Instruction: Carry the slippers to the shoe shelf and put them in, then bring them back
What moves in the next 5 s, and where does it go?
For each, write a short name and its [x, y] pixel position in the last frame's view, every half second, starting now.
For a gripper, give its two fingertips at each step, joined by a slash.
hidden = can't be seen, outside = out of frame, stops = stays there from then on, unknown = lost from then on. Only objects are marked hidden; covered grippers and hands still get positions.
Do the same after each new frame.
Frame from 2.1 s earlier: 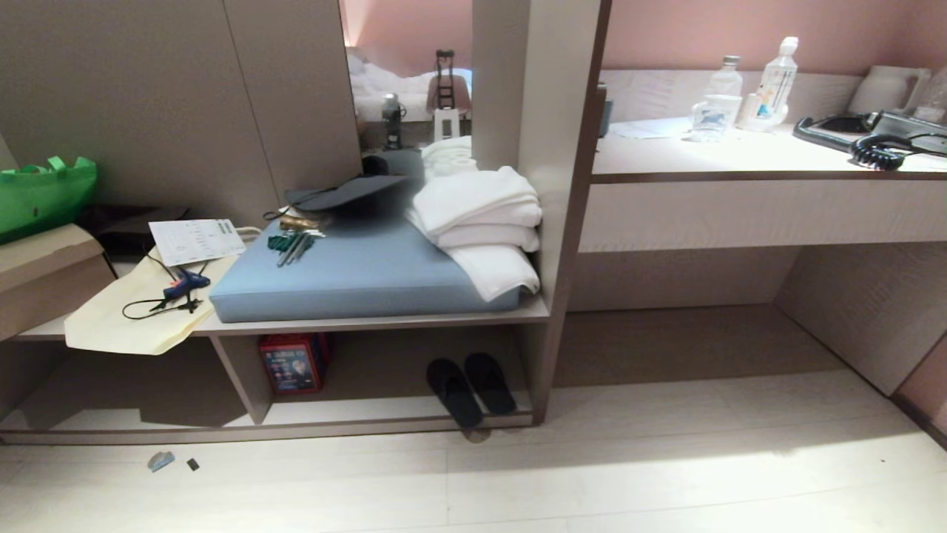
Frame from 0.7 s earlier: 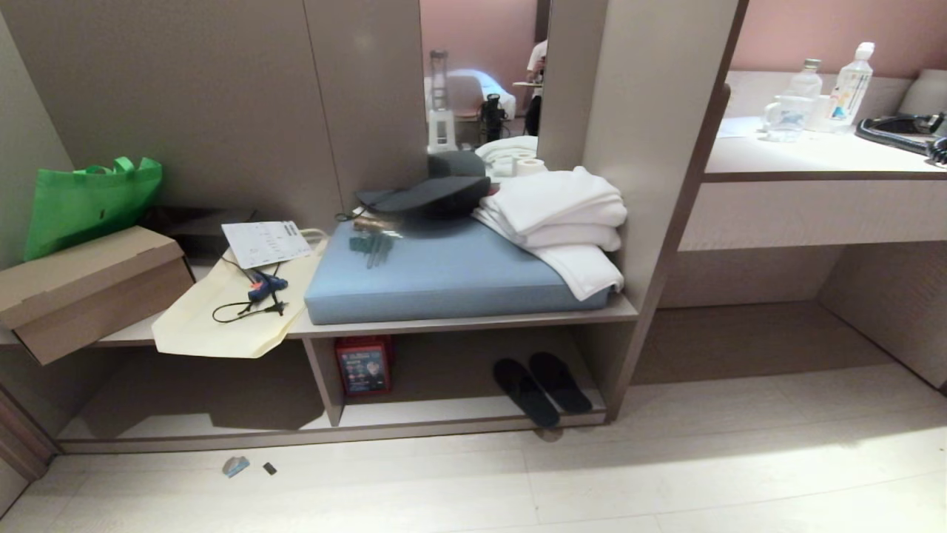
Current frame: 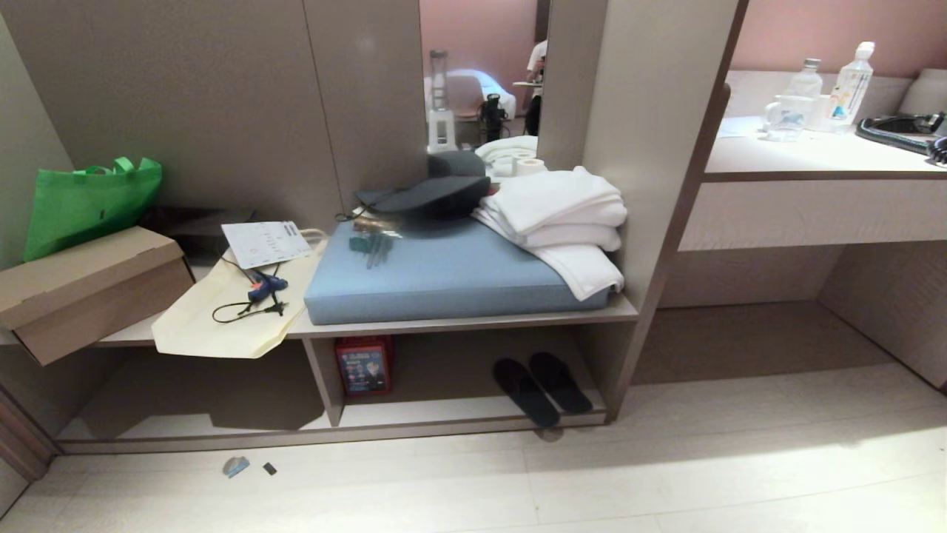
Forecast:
black slipper: [525, 392] [528, 407] [530, 413] [532, 392] [535, 370] [538, 348] [542, 326] [545, 306] [550, 284] [558, 263] [569, 241]
black slipper: [559, 383] [564, 396] [569, 401] [571, 381] [575, 358] [580, 336] [586, 314] [593, 293] [603, 271] [616, 249] [633, 227]

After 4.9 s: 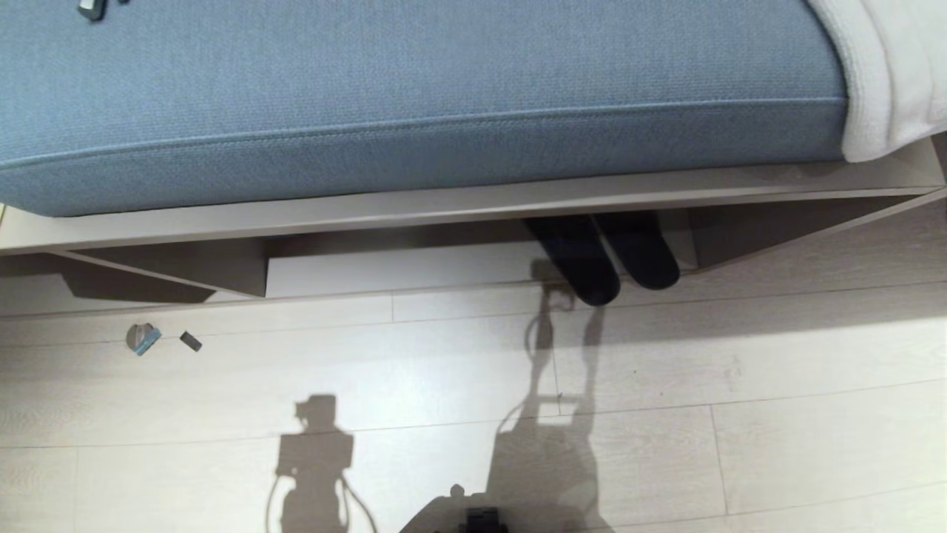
black slipper: [567, 244] [582, 224] [601, 202] [611, 191] [611, 191] [611, 191] [611, 191] [611, 191] [611, 191] [611, 191] hidden
black slipper: [630, 230] [652, 209] [681, 187] [697, 175] stops
robot's right gripper: outside outside outside outside outside [822, 432]/[824, 431] [696, 334]/[698, 333] [638, 274]/[640, 274] [615, 225]/[617, 226] [585, 186]/[587, 187] [558, 170]/[560, 170]

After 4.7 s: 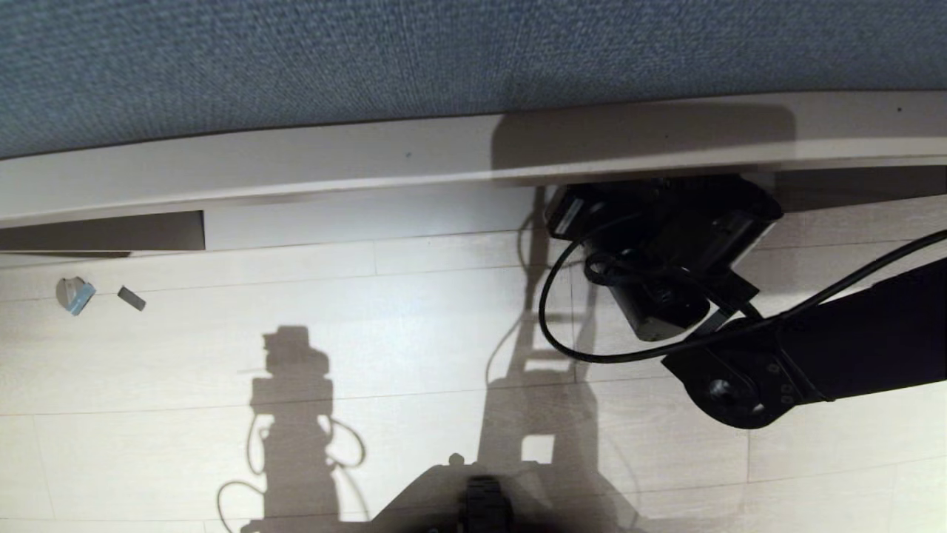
black slipper: hidden hidden [611, 191] [620, 189] [627, 187] stops
robot's right gripper: [574, 173]/[576, 173] [549, 173]/[551, 174] [558, 174]/[560, 175] [577, 158]/[579, 159] [584, 153]/[586, 154] [564, 147]/[566, 148] [562, 185]/[564, 185] [600, 227]/[602, 227] [639, 238]/[658, 236] [651, 235]/[710, 229] [661, 201]/[730, 196]

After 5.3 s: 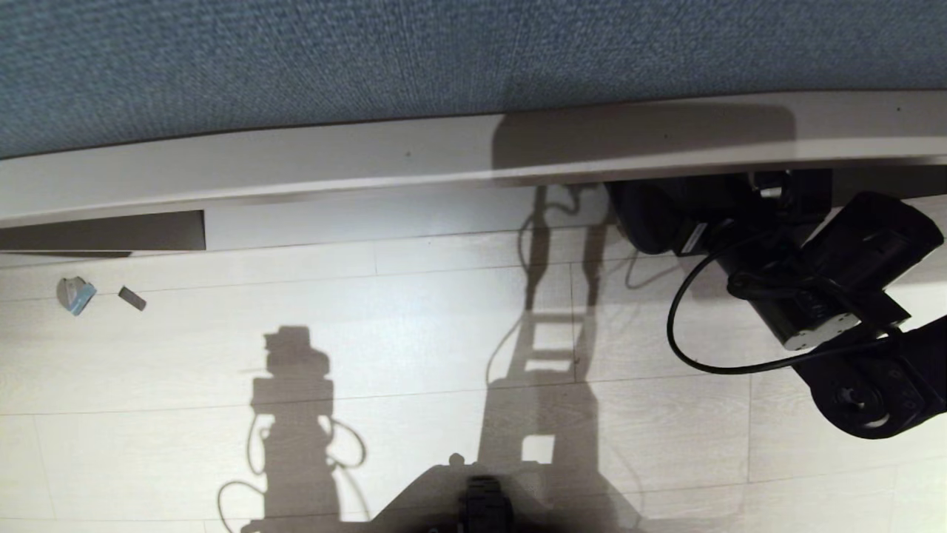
black slipper: [633, 185] [633, 185] [633, 185] [633, 184] [632, 168] [632, 164] [628, 163] [627, 163] [627, 163] [629, 164] [622, 202]
robot's right gripper: [656, 184]/[729, 177] [654, 183]/[731, 177] [660, 164]/[737, 160] [645, 154]/[719, 152] [642, 134]/[714, 135] [652, 102]/[728, 105] [648, 90]/[723, 93] [643, 91]/[707, 92] [669, 99]/[671, 99] [674, 96]/[677, 96] [659, 138]/[662, 137]

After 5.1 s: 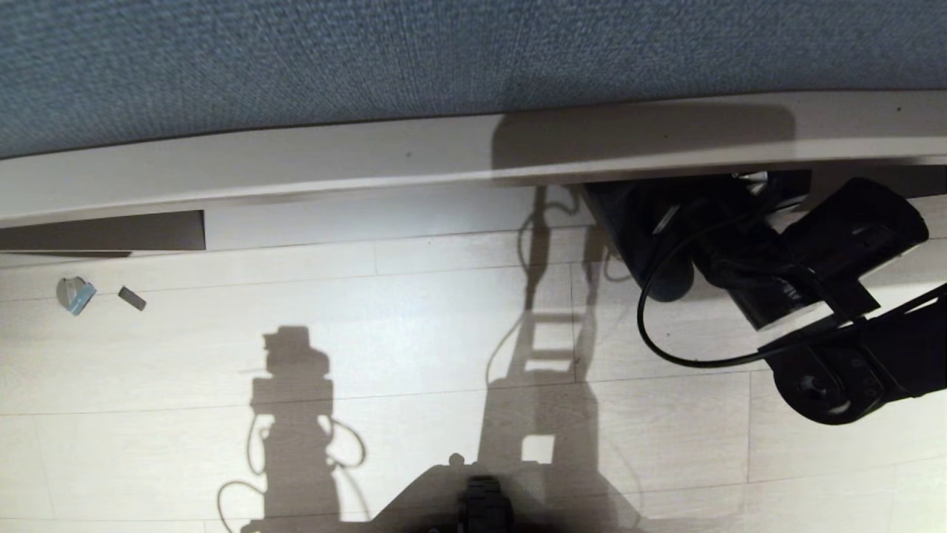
black slipper: [621, 207] [704, 275] [786, 343] [845, 405] [860, 457] [874, 509] [878, 532] [873, 532] stops
black slipper: [709, 187] [795, 236] [882, 285] [940, 344] [943, 421] [946, 497] [946, 532] stops
robot's right gripper: [656, 147]/[659, 147] [663, 217]/[665, 215] [753, 279]/[757, 277] [903, 352]/[906, 350] outside outside outside stops

